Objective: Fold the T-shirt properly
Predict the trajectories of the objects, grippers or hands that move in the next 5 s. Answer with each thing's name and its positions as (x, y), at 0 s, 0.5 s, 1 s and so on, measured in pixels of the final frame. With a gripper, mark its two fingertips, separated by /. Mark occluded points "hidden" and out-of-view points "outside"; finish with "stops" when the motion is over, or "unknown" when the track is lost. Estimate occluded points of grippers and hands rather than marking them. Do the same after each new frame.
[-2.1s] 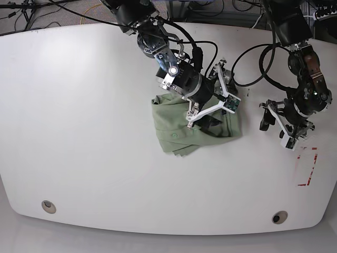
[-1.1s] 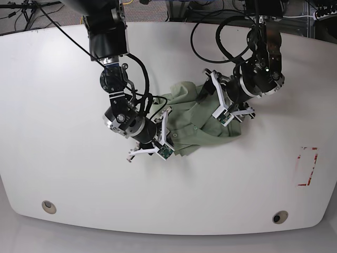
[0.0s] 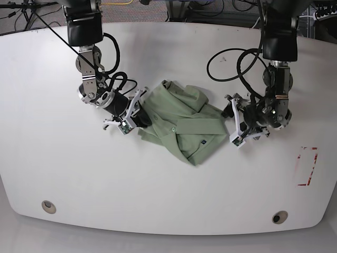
green polo T-shirt: (182, 122) (174, 118) (171, 117) (172, 117) (172, 117) (173, 116) (179, 114) (180, 113) (180, 113) (180, 112) (225, 119)
robot's left gripper: (236, 129)/(223, 118) (220, 148)/(208, 135) (219, 161)/(206, 147) (188, 119)/(174, 104) (194, 107)/(181, 94) (208, 112)/(195, 99) (223, 125)/(209, 111) (198, 155)/(170, 141) (197, 142)/(167, 133) (196, 132)/(169, 121) (241, 138)/(214, 128)
robot's right gripper: (149, 128)/(147, 129) (146, 108)/(143, 111) (140, 130)/(137, 133) (138, 124)/(136, 126) (148, 114)/(145, 116) (149, 107)/(147, 109) (142, 119)/(139, 121) (120, 126)/(117, 128) (112, 125)/(109, 127) (108, 124)/(105, 126) (105, 123)/(101, 125)

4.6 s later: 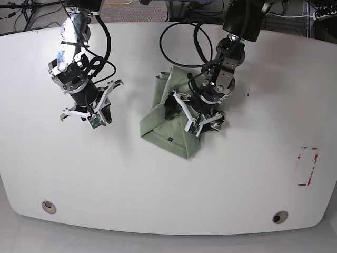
green polo T-shirt: (181, 112) (236, 120) (280, 119) (317, 104) (335, 90) (336, 86) stops
robot's left gripper: (201, 132)/(174, 121) (252, 139)/(226, 128) (297, 133)/(272, 125) (334, 118)/(311, 110) outside/(331, 96) (336, 132)/(314, 117) (308, 148)/(283, 139) (277, 106)/(250, 97) (242, 40)/(215, 30) outside outside
robot's right gripper: (108, 124)/(105, 125) (104, 124)/(101, 126) (104, 123)/(101, 124) (105, 121)/(102, 123) (105, 121)/(102, 123) (106, 126)/(102, 128) (99, 124)/(95, 125) (94, 89)/(91, 90) (91, 45)/(88, 45) (108, 2)/(105, 2) outside

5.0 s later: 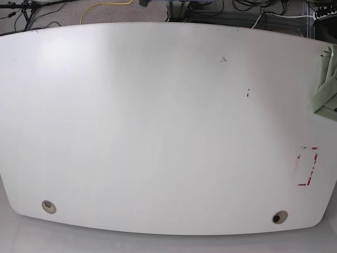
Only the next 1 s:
robot's left gripper: outside outside (249, 8)/(233, 7)
robot's right gripper: outside outside (124, 4)/(122, 4)

